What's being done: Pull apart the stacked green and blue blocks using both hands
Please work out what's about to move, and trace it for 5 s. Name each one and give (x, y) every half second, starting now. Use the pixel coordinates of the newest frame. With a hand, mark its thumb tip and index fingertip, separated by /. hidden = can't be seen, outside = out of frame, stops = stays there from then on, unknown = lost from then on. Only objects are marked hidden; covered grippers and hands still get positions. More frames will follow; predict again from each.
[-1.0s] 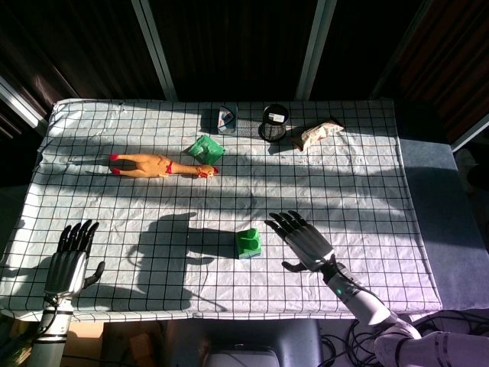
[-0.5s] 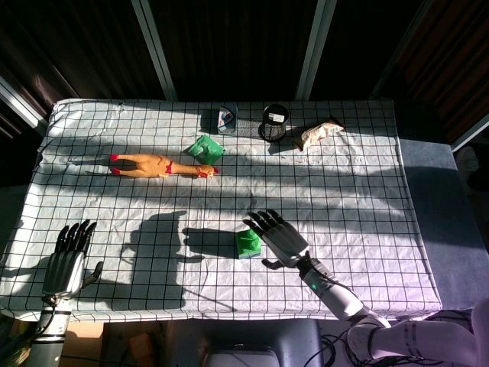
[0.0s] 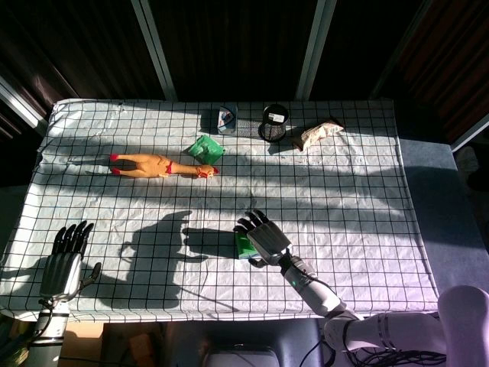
green toy block: (248, 242) (253, 242) (254, 237) (243, 220) (216, 217) (195, 216) (186, 216) (184, 218) (184, 217) (186, 214) (190, 209)
blue toy block: (249, 248) (253, 249) (254, 242) (232, 223) (202, 221) (183, 219) (172, 219) (170, 221) (168, 220) (165, 218) (162, 217)
left robot hand: (99, 263)/(93, 223) (101, 264)/(95, 224) (101, 263)/(95, 223) (113, 258)/(103, 214) (136, 245)/(134, 203) (159, 247)/(163, 209) (168, 246)/(165, 211) (169, 242)/(164, 209) (168, 238)/(164, 206) (165, 234)/(161, 203) (157, 232)/(154, 200)
right robot hand: (249, 260)/(234, 229) (251, 256)/(241, 229) (251, 250)/(242, 225) (239, 235)/(234, 206) (212, 234)/(207, 201) (192, 232)/(186, 199) (181, 233)/(176, 199) (179, 234)/(175, 201) (180, 233)/(176, 200) (182, 230)/(178, 197) (186, 224)/(183, 193)

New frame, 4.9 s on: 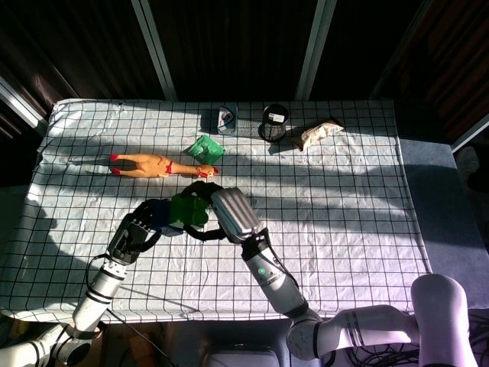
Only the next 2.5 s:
green toy block: (188, 211) (199, 201) (264, 202) (283, 215) (278, 218) (277, 218)
blue toy block: (164, 217) (157, 214) (138, 214) (139, 217) (155, 215) (159, 214)
left robot hand: (160, 232)/(157, 201) (146, 232)/(145, 198) (132, 229)/(127, 202) (136, 230)/(128, 206) (145, 237)/(136, 203) (95, 243)/(77, 206)
right robot hand: (184, 226)/(180, 195) (194, 216)/(193, 184) (257, 213)/(256, 188) (277, 226)/(274, 202) (286, 226)/(279, 189) (371, 243)/(372, 200)

